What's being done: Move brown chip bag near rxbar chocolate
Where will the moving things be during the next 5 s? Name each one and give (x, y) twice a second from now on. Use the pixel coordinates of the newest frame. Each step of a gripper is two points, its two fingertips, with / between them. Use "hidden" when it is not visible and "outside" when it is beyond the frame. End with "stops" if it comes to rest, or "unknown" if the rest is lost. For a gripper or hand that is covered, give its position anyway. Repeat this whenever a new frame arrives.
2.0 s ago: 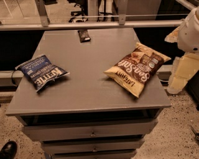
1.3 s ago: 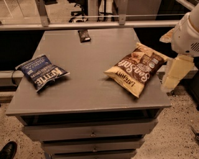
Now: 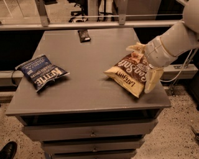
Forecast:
brown chip bag: (137, 69) (137, 69) (137, 68) (138, 65) (144, 57) (150, 48) (166, 58) (170, 81) (172, 89) (172, 88) (168, 73)
robot gripper: (127, 49)/(146, 92) (120, 58)/(146, 95) (121, 65)/(144, 92) (124, 67)/(141, 84) (129, 56)/(140, 67) (133, 45)/(139, 51) (146, 50)/(150, 54) (151, 77)/(156, 82) (153, 86)/(157, 90) (152, 84)/(157, 89) (148, 65)/(153, 70)

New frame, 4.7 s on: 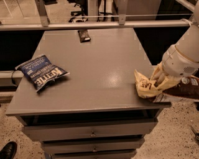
brown chip bag: (172, 88) (166, 65) (164, 55) (160, 44) (147, 34) (130, 24) (113, 14) (112, 22) (110, 29) (110, 31) (110, 34)
robot gripper: (152, 84)/(157, 89) (146, 56)/(150, 61) (145, 43)/(150, 49) (140, 34)/(145, 38) (129, 25)/(134, 29) (115, 17)/(119, 20) (101, 8)/(104, 11) (100, 16)/(103, 19) (98, 21)/(101, 25) (96, 21)/(102, 29) (94, 20)/(102, 34)

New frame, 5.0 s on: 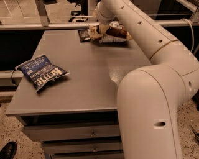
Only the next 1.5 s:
robot gripper: (94, 20)/(102, 34) (106, 16)/(112, 34) (118, 11)/(122, 34) (126, 8)/(129, 34)

